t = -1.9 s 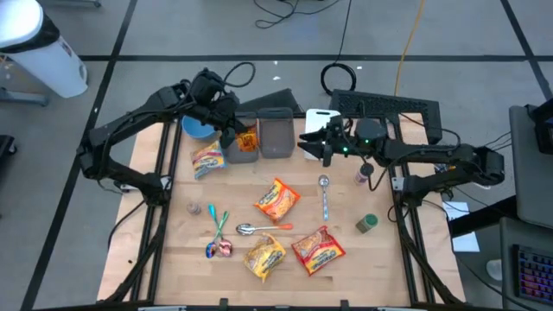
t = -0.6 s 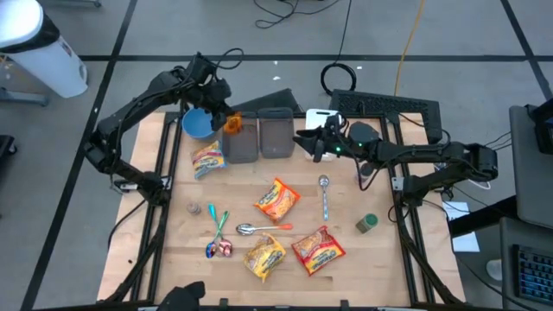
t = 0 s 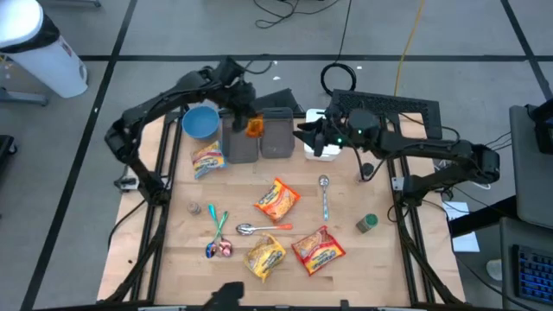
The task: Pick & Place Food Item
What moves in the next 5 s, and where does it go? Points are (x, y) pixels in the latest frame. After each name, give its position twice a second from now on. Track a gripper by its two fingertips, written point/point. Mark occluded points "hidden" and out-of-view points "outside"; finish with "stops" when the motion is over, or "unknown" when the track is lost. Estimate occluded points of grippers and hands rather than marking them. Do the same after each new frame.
small orange snack packet: (253, 125) (274, 111) (280, 116) (281, 117) stops
robot's left gripper: (258, 116)/(258, 116) (278, 105)/(278, 105) (284, 108)/(284, 108) (284, 108)/(284, 108) (285, 108)/(285, 108) (287, 113)/(287, 113) (287, 113)/(287, 113) (287, 108)/(288, 109) (287, 108)/(288, 111) (284, 95)/(287, 104) (273, 77)/(277, 84)
robot's right gripper: (293, 133)/(297, 127) (309, 135)/(313, 127) (309, 135)/(314, 127) (310, 136)/(314, 128) (310, 136)/(315, 128) (310, 135)/(315, 127) (310, 134)/(315, 127) (311, 132)/(316, 125) (311, 132)/(316, 125) (311, 132)/(316, 125) (309, 122)/(313, 113)

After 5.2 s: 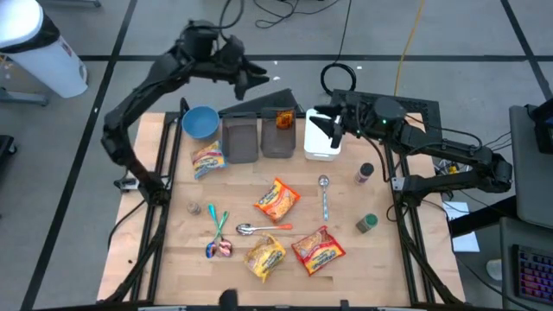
robot's left gripper: (266, 73)/(269, 80) (275, 81)/(274, 89) (226, 90)/(226, 99) (211, 113)/(212, 121) (214, 151)/(215, 155) (206, 168)/(209, 172) (209, 167)/(214, 173) (222, 176)/(227, 181) (224, 170)/(229, 176) (223, 171)/(228, 177) (220, 168)/(225, 173)
robot's right gripper: (309, 117)/(314, 108) (310, 116)/(313, 108) (308, 126)/(311, 118) (307, 120)/(311, 115) (306, 121)/(309, 116) (302, 124)/(306, 119) (301, 129)/(305, 123) stops

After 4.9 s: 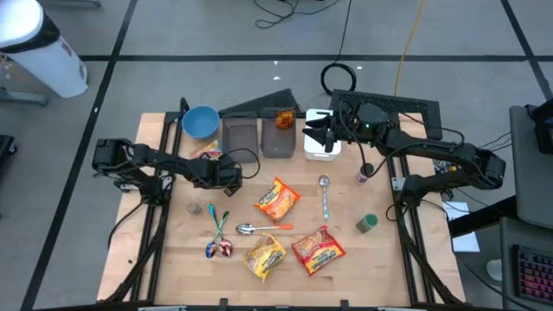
robot's left gripper: (220, 169)/(225, 174) (221, 170)/(224, 173) (225, 176)/(225, 176) (222, 177)/(222, 177) (213, 168)/(217, 171) (211, 163)/(218, 173) (218, 161)/(224, 170) (223, 164)/(229, 173) (222, 165)/(226, 172) (220, 161)/(224, 166) (222, 175)/(222, 175)

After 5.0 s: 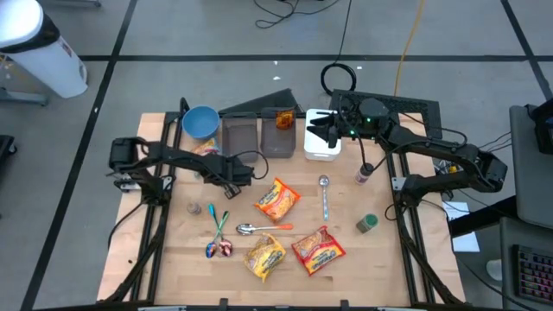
blue ramen packet: (207, 157) (206, 158) (205, 158) (205, 157) (208, 165) (210, 173) (213, 179) stops
robot's left gripper: (222, 175)/(222, 175) (207, 165)/(207, 166) (202, 158)/(203, 158) (203, 152)/(203, 152) (207, 162)/(208, 163) (212, 184)/(213, 185) (220, 177)/(221, 179) (228, 177)/(233, 180) (212, 164)/(223, 168) (200, 171)/(207, 169) (192, 171)/(202, 168)

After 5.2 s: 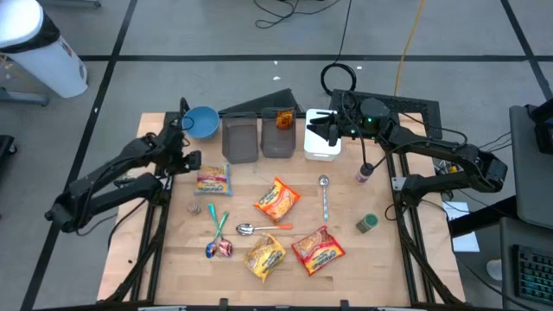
blue ramen packet: (213, 180) (213, 180) (213, 180) (213, 180) (213, 181) (213, 176) (213, 165) (221, 156) (234, 147) (247, 138) (261, 137)
robot's left gripper: (191, 172)/(200, 169) (195, 165)/(204, 162) (197, 169)/(206, 167) (199, 169)/(206, 168) (202, 169)/(204, 169) (204, 169)/(204, 169) (211, 161)/(211, 161) (215, 140)/(215, 140) (217, 125)/(217, 125) (237, 122)/(237, 122) (262, 127)/(263, 127)
robot's right gripper: (307, 126)/(310, 121) (307, 127)/(309, 123) (307, 127)/(309, 123) (307, 127)/(309, 122) (307, 127)/(309, 122) (307, 127)/(309, 122) (307, 127)/(309, 122) (307, 127)/(309, 123) (305, 133)/(307, 128) (292, 141)/(290, 138) (282, 138)/(282, 129)

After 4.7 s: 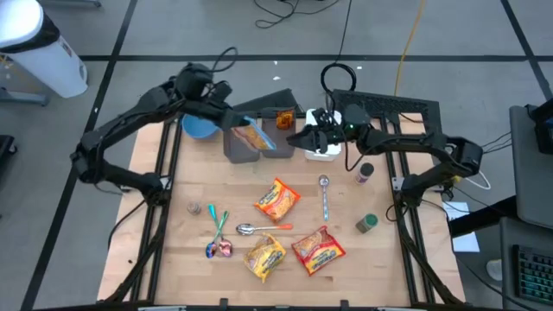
blue ramen packet: (252, 135) (267, 138) (278, 141) (279, 142) (281, 143) (282, 143) (281, 142) (282, 142) (281, 142) (287, 147) (295, 153)
robot's left gripper: (249, 123)/(249, 123) (268, 128)/(268, 128) (277, 129)/(277, 129) (278, 130)/(278, 130) (278, 131)/(279, 131) (278, 131)/(278, 131) (278, 130)/(278, 130) (278, 130)/(279, 130) (284, 119)/(285, 123) (273, 110)/(272, 117) (276, 124)/(273, 132)
robot's right gripper: (289, 142)/(286, 139) (280, 132)/(281, 121) (280, 132)/(282, 121) (277, 134)/(279, 126) (273, 135)/(274, 129) (273, 134)/(274, 130) (274, 133)/(274, 133) (274, 133)/(274, 133) (276, 133)/(276, 132) (290, 142)/(290, 142) (293, 146)/(293, 146)

